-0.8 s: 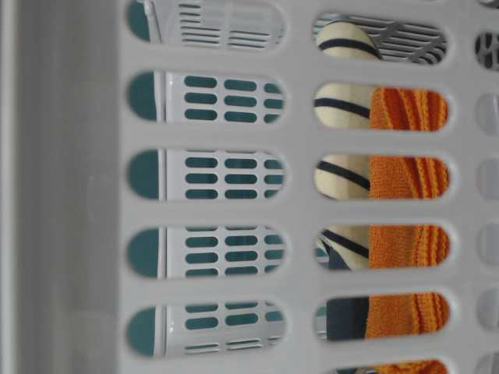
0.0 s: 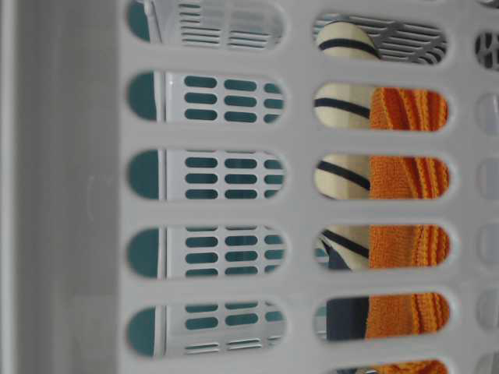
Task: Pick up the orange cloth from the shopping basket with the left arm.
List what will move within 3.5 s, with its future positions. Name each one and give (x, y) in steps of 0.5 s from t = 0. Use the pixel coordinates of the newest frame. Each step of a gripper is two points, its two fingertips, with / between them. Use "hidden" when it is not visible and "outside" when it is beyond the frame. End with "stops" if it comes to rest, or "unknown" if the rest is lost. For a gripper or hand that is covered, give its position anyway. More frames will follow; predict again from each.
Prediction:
orange cloth: (412, 232) (412, 232) (412, 232) (414, 235) (401, 237) (84, 195) hidden hidden
robot gripper: outside outside (357, 220)/(351, 235) (438, 218)/(453, 242) (417, 231)/(421, 241) outside outside outside

